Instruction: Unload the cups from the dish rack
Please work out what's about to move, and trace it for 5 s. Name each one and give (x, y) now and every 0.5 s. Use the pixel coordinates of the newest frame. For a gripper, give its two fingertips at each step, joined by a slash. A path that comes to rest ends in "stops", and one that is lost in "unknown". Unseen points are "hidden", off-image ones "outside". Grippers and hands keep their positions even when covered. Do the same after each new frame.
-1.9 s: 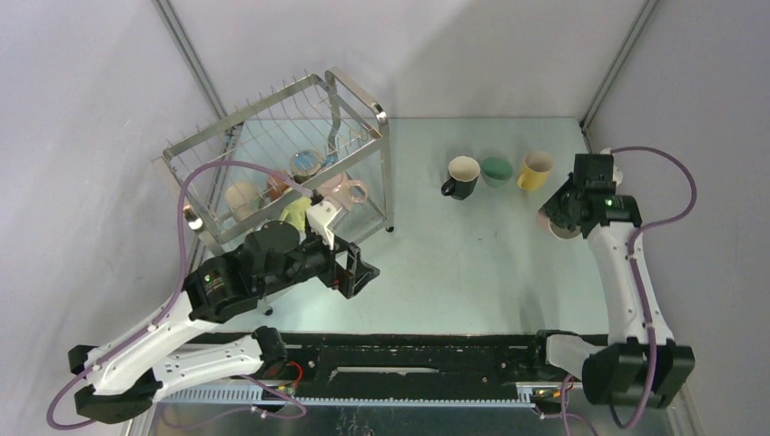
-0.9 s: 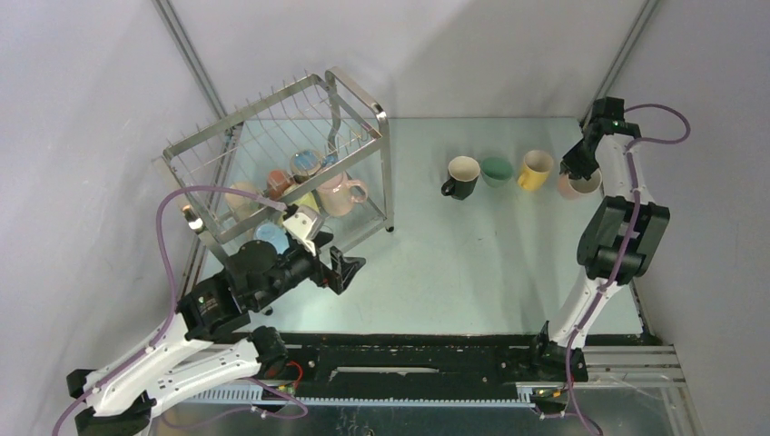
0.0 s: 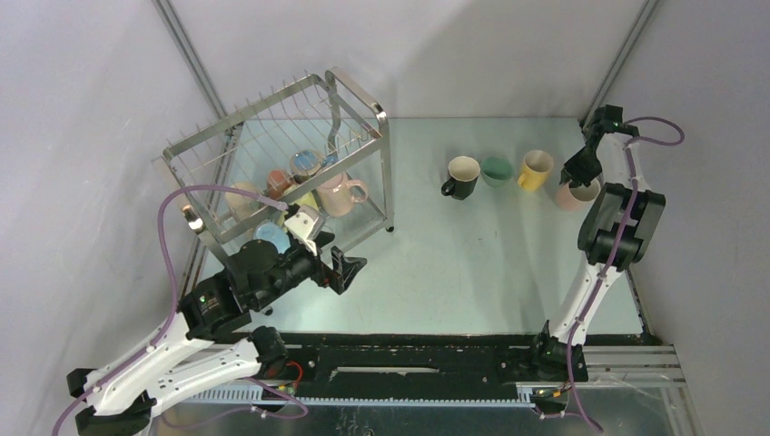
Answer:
robot's left gripper: (336, 236)/(366, 258) (336, 236)/(367, 258) (336, 236)/(366, 258) (336, 236)/(366, 258) (334, 234)/(365, 256) (322, 237)/(357, 249) (300, 250)/(336, 241) (279, 259)/(312, 242) (263, 256)/(296, 236) (254, 253)/(285, 230) (252, 249)/(280, 225)
robot's right gripper: (565, 185)/(567, 187) (563, 184)/(567, 188) (557, 172)/(564, 178) (557, 170)/(566, 179) (542, 167)/(559, 183) (512, 207)/(536, 224) (498, 237)/(524, 252) (488, 252)/(512, 265) (484, 256)/(508, 268) (481, 256)/(505, 267) (478, 257)/(502, 268)

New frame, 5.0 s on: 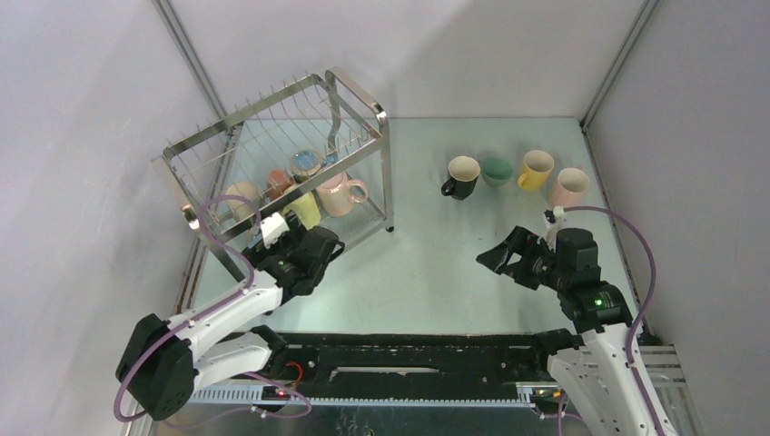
robot's left gripper: (252, 249)/(280, 225) (251, 250)/(278, 226) (259, 248)/(284, 228) (273, 247)/(300, 231) (277, 248)/(305, 230) (274, 248)/(303, 229) (279, 245)/(305, 229) (285, 242)/(314, 230) (299, 239)/(330, 230) (331, 235)/(362, 232) (367, 223)/(398, 226)
robot's right gripper: (478, 258)/(501, 268) (474, 261)/(497, 271) (473, 262)/(496, 272) (472, 264)/(495, 273) (472, 264)/(496, 273) (473, 264)/(496, 273) (473, 264)/(496, 273) (472, 265)/(495, 274) (471, 266)/(494, 275) (464, 263)/(485, 273) (455, 242)/(467, 253)

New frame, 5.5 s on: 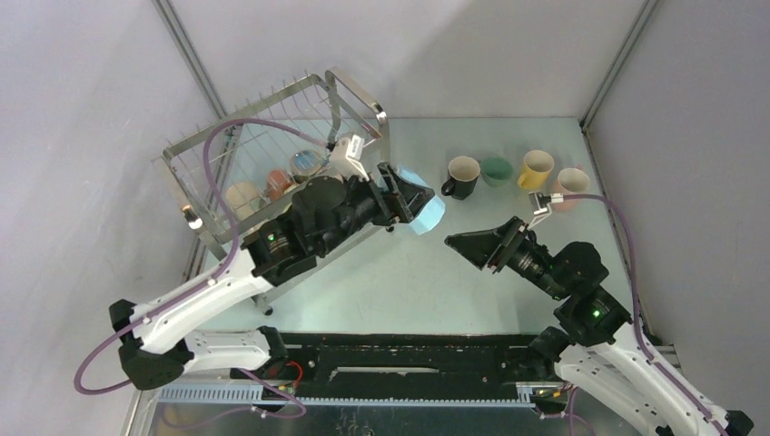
light blue mug: (420, 202) (436, 199) (446, 183) (451, 177) (453, 178) (455, 181) (459, 189) (469, 206) (517, 213) (560, 225) (584, 236)
robot's left gripper: (404, 192)/(431, 191) (421, 193)/(445, 184) (435, 185)/(454, 171) (441, 181)/(457, 164) (447, 187)/(460, 170) (448, 188)/(462, 168) (425, 185)/(445, 173) (393, 166)/(419, 163) (375, 173)/(402, 179) (373, 184)/(398, 195) (373, 190)/(398, 201)
robot's right gripper: (445, 237)/(453, 236) (439, 215)/(450, 210) (435, 203)/(441, 200) (436, 199)/(439, 197) (436, 195)/(438, 193) (439, 192)/(441, 191) (445, 198)/(446, 198) (463, 211)/(466, 211) (499, 209)/(502, 210) (547, 216)/(550, 218) (572, 228)/(575, 230)

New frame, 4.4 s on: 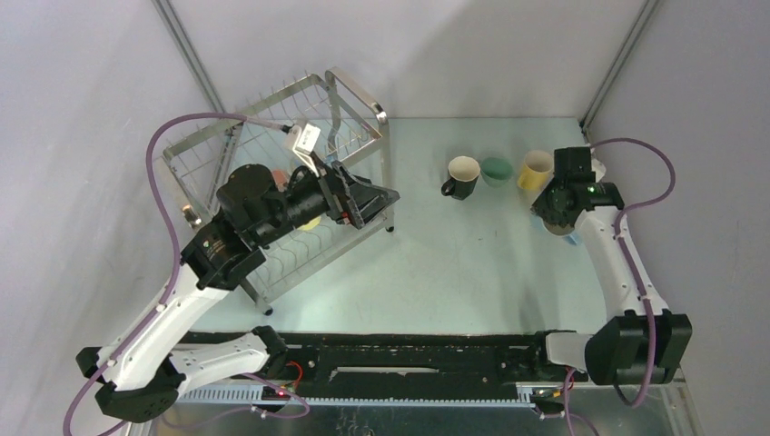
light blue mug: (557, 224) (581, 235) (586, 238) (586, 238) (587, 236) (588, 235) (588, 235) hidden (588, 235) stops
robot's left gripper: (372, 182)/(397, 193) (373, 189)/(398, 200) (372, 195)/(397, 206) (375, 198)/(401, 208) (374, 199)/(401, 210) (369, 205)/(399, 217) (360, 222)/(395, 233) (333, 232)/(371, 237) (323, 231)/(361, 233) (318, 222)/(354, 230) (309, 223)/(345, 233)
robot's right gripper: (538, 213)/(542, 215) (572, 226)/(575, 229) (574, 232)/(576, 235) (571, 226)/(579, 233) (573, 212)/(587, 226) (574, 199)/(597, 220) (525, 183)/(555, 203) (479, 195)/(507, 207) (435, 209)/(461, 212) (379, 224)/(406, 219) (336, 217)/(363, 209)

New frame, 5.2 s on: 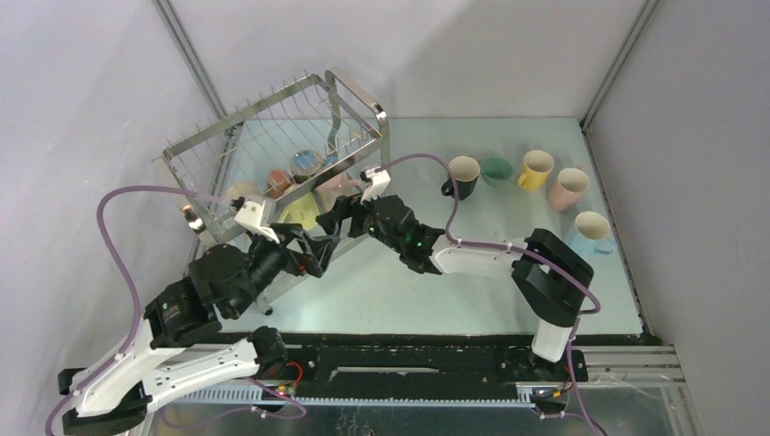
pale yellow-green mug: (300, 212) (298, 213) (297, 213) (294, 215) (294, 216) (297, 216) (302, 218) (306, 223) (309, 229) stops
robot's left gripper: (304, 225)/(339, 235) (278, 217)/(308, 230) (264, 216)/(292, 232) (264, 218)/(292, 234) (265, 219)/(293, 235) (266, 219)/(293, 236) (269, 220)/(297, 237) (275, 222)/(304, 238) stops
robot's right gripper: (318, 217)/(345, 208) (296, 217)/(323, 204) (283, 211)/(310, 196) (282, 210)/(309, 194) (280, 209)/(308, 194) (286, 208)/(311, 195) (292, 212)/(317, 200) (295, 221)/(320, 208) (296, 227)/(321, 214) (294, 227)/(323, 212) (285, 214)/(315, 200)

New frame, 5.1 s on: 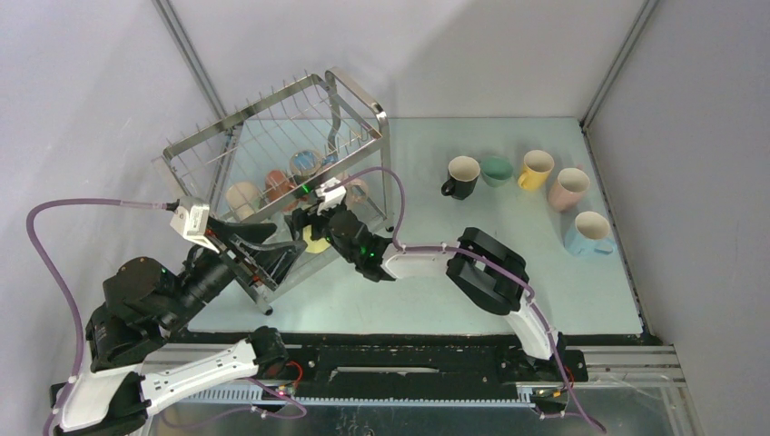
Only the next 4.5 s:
pale yellow-green mug: (313, 232) (310, 231) (310, 231) (314, 234) (315, 234) (317, 235) (328, 237) (348, 242) (376, 242) (410, 238)
robot's left gripper: (279, 224)/(307, 240) (279, 224)/(308, 241) (282, 225)/(311, 241) (287, 227)/(316, 243) (288, 231)/(318, 246) (289, 234)/(319, 247) (297, 240)/(328, 251) (307, 248)/(338, 256) (332, 262)/(358, 265) (365, 264)/(388, 265)
robot's right gripper: (286, 216)/(316, 201) (291, 224)/(320, 209) (290, 222)/(316, 209) (294, 224)/(320, 212) (297, 222)/(324, 212) (301, 216)/(327, 210) (314, 217)/(339, 214) (334, 220)/(357, 219) (368, 225)/(388, 227) (412, 214)/(426, 221)

